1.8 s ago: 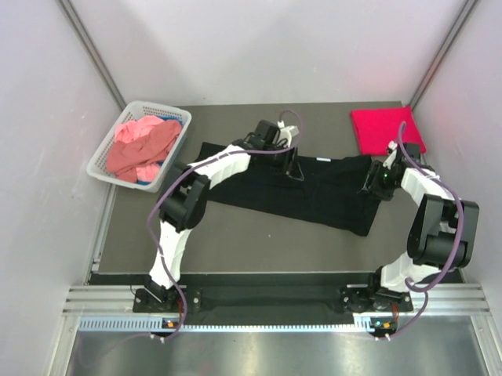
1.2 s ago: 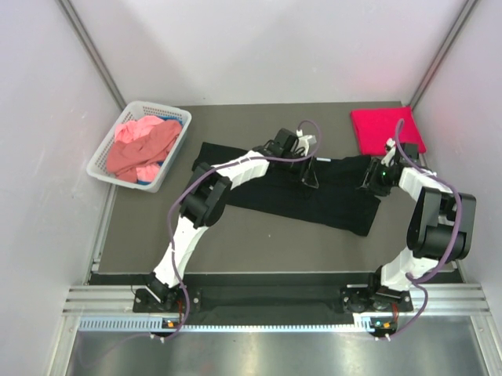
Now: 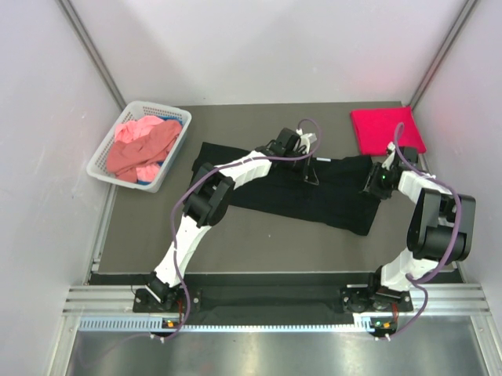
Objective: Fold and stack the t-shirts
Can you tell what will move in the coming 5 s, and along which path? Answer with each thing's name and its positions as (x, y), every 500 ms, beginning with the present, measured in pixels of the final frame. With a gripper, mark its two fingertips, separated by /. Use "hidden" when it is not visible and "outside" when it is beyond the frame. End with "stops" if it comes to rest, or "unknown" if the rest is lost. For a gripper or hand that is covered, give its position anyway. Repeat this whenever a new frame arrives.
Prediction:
robot's left gripper: (318, 183)/(318, 183) (317, 183)/(317, 183) (316, 175)/(316, 175) (315, 177)/(315, 177) (315, 177)/(315, 177) (312, 178)/(312, 178) (306, 178)/(306, 178) (304, 176)/(304, 176) (292, 169)/(300, 168) (304, 164)/(311, 166) (300, 172)/(307, 174)
robot's right gripper: (362, 191)/(368, 194) (364, 191)/(364, 191) (365, 185)/(365, 185) (359, 186)/(365, 189) (359, 189)/(359, 189) (359, 180)/(359, 180) (358, 171)/(358, 171) (355, 173)/(356, 173) (355, 173)/(366, 178) (349, 182)/(361, 186) (343, 171)/(353, 174)

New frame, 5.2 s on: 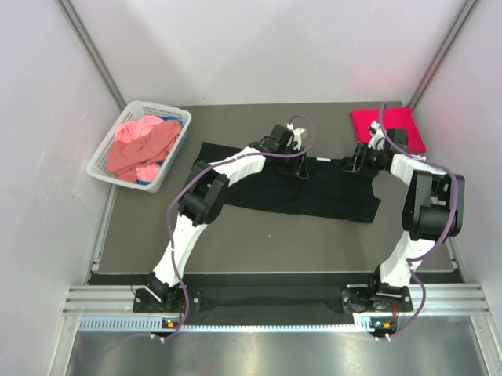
robot's left gripper: (301, 176)/(308, 177) (305, 180)/(305, 180) (303, 172)/(303, 172) (298, 173)/(298, 173) (287, 171)/(291, 171) (256, 166)/(261, 164) (223, 193)/(229, 190) (212, 191)/(218, 188) (191, 195)/(196, 192) (183, 200)/(189, 196) (189, 199)/(197, 192)
robot's right gripper: (344, 170)/(352, 172) (348, 167)/(348, 167) (344, 159)/(344, 159) (341, 160)/(342, 160) (341, 160)/(351, 163) (357, 195)/(362, 198) (364, 218)/(369, 221) (369, 215)/(374, 219) (361, 208)/(367, 213) (363, 211)/(369, 216) (366, 212)/(372, 217)

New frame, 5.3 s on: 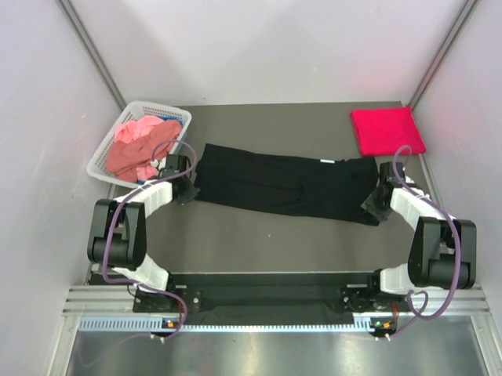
black t-shirt: (289, 185) (288, 188) (283, 193) stops
robot's left gripper: (193, 197)/(193, 197) (191, 204)/(191, 204) (179, 222)/(181, 219) (200, 182)/(204, 178) (213, 160)/(219, 157) (206, 171)/(212, 169) (196, 173)/(201, 171) (192, 177)/(198, 174) (198, 179)/(205, 176) (212, 178)/(219, 175) (207, 178)/(214, 175)
robot's right gripper: (367, 212)/(373, 217) (373, 215)/(379, 220) (373, 215)/(379, 220) (362, 172)/(377, 181) (355, 166)/(370, 172) (358, 178)/(361, 179) (363, 181)/(363, 181) (368, 187)/(368, 188) (365, 173)/(372, 177) (356, 171)/(360, 174) (363, 175)/(364, 175)

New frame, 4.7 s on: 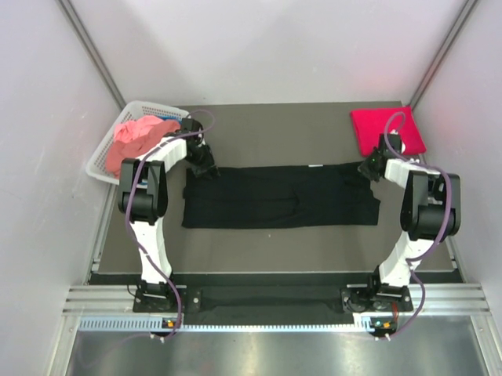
black t-shirt: (281, 196) (281, 196) (279, 193) (278, 184) (275, 177) (274, 177) (273, 177) stops
robot's left gripper: (211, 179)/(217, 175) (204, 178)/(211, 174) (191, 179)/(198, 175) (165, 172)/(173, 167) (176, 178)/(184, 173) (189, 175)/(196, 172) (191, 181)/(199, 180) (210, 181)/(218, 180) (200, 186)/(206, 183) (189, 194)/(195, 191) (212, 196)/(221, 195)
robot's right gripper: (361, 173)/(361, 174) (363, 175)/(363, 175) (355, 164)/(356, 164) (346, 145)/(346, 146) (329, 127)/(329, 127) (322, 118)/(331, 127) (324, 126)/(335, 137) (341, 155)/(350, 164) (339, 163)/(347, 170) (344, 168)/(353, 175) (348, 166)/(357, 174)

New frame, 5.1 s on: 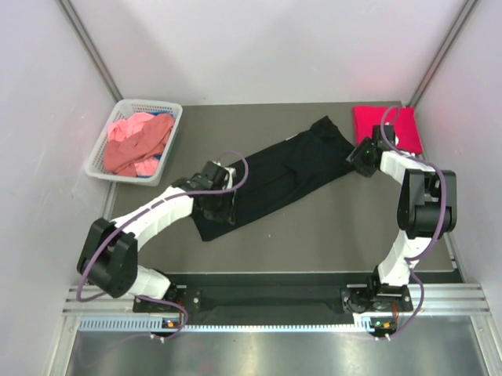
robot's left gripper: (225, 220)/(233, 221) (225, 226)/(234, 228) (230, 228)/(230, 228) (233, 231)/(233, 231) (237, 238)/(237, 238) (242, 239)/(242, 239) (268, 230)/(268, 230) (284, 224)/(290, 224) (247, 214)/(255, 213) (233, 230)/(240, 230) (232, 231)/(239, 231)
robot's right gripper: (348, 163)/(358, 170) (347, 164)/(356, 172) (347, 162)/(355, 169) (346, 160)/(353, 166) (336, 152)/(342, 158) (319, 135)/(326, 141) (325, 122)/(330, 125) (340, 114)/(350, 121) (322, 130)/(334, 135) (292, 163)/(301, 166) (293, 161)/(300, 164)

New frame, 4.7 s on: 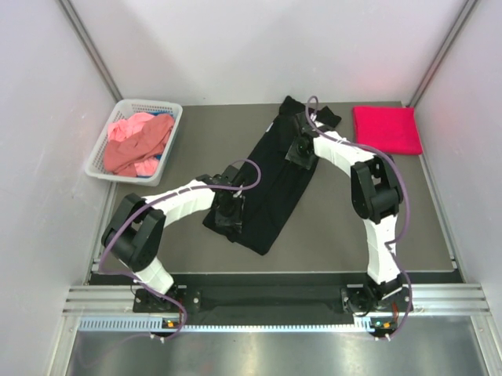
robot's right gripper: (290, 163)/(299, 167) (293, 158)/(299, 162) (296, 164)/(301, 166) (298, 165)/(300, 166) (298, 165)/(299, 166) (297, 164)/(299, 166) (299, 165)/(299, 166) (295, 164)/(295, 164) (295, 164)/(295, 164) (295, 159)/(295, 159) (290, 156)/(290, 156)

